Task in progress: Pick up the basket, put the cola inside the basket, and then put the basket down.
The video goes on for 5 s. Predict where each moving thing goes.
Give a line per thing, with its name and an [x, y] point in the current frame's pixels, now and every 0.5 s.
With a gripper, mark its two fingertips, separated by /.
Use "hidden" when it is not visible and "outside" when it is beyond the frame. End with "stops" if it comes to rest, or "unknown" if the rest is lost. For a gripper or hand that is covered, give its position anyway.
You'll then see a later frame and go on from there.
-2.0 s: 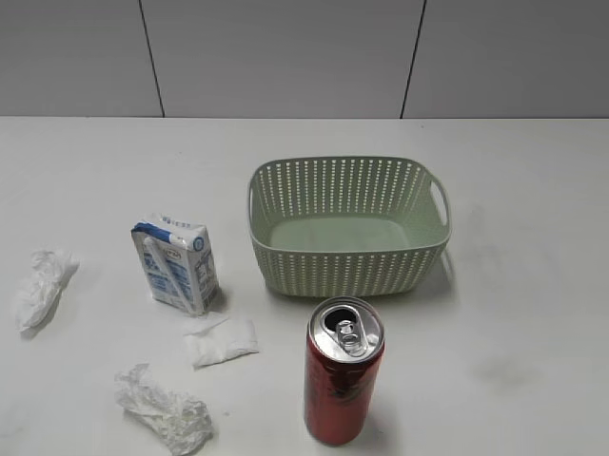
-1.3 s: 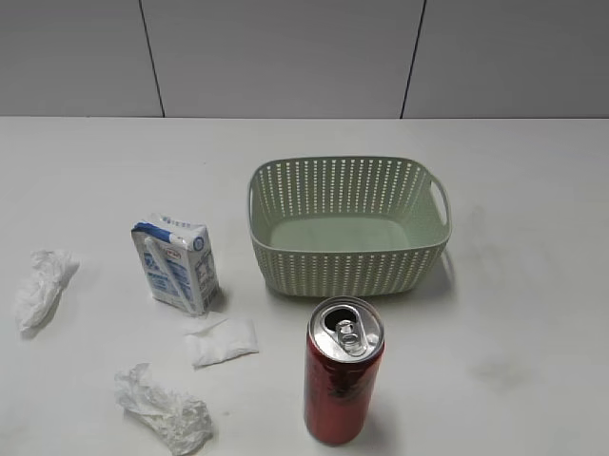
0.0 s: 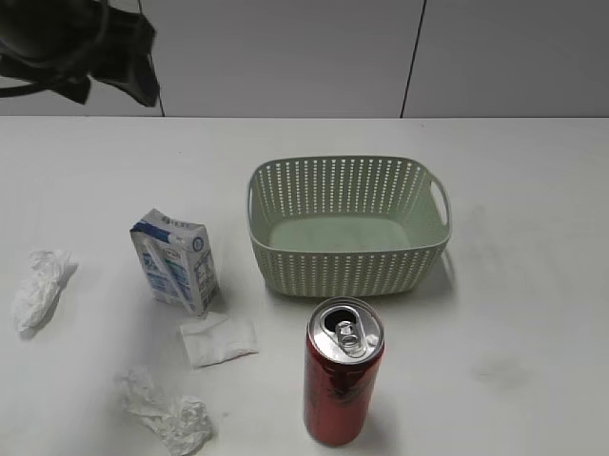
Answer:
green perforated basket: [349, 226] [349, 226] [349, 226] [347, 226] [350, 221] [318, 157] [315, 160] [314, 163] stops
red cola can: [344, 370] [344, 370] [344, 370] [344, 370] [344, 370] [344, 370] [344, 370] [344, 370] [386, 354] [461, 324] [537, 294]
robot's left gripper: [91, 95]/[151, 102] [216, 155]/[265, 160] [227, 204]/[273, 212] [247, 231]/[276, 233] [262, 224]/[262, 224] [228, 167]/[229, 167] [224, 169]/[225, 169] stops
robot's right gripper: outside outside outside outside outside outside [539, 205]/[594, 170] [281, 300]/[344, 253] [294, 352]/[350, 304] [320, 360]/[364, 319] [510, 279]/[560, 236]

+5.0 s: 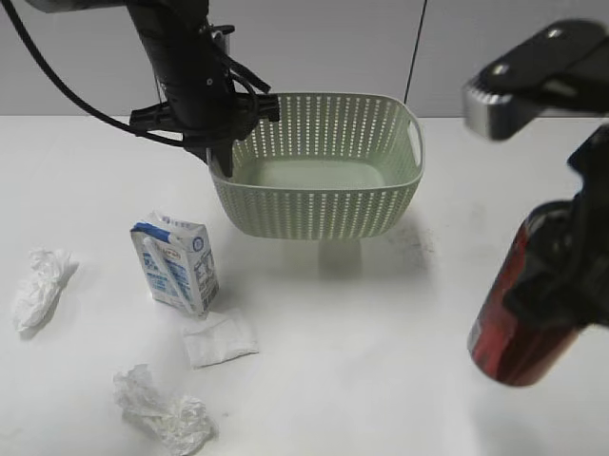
green perforated basket: [316, 166] [336, 181] [342, 176] [338, 184] [342, 189] [346, 193] [351, 203] stops
red cola can: [537, 294] [527, 120] [383, 133] [372, 160] [374, 164] [376, 168] [379, 180] stops
robot's left gripper: [226, 173]/[227, 173] [248, 188]/[248, 188] [253, 183]/[254, 183] [249, 189]/[249, 189] [247, 190]/[248, 190] [259, 203]/[259, 203] [258, 210]/[287, 205] [199, 138]/[256, 129] [44, 47]/[103, 43] outside outside
robot's right gripper: [510, 279]/[560, 236] [505, 19]/[556, 20] [353, 87]/[394, 78] [339, 117]/[387, 103] [450, 30]/[508, 27] [591, 56]/outside outside outside stops

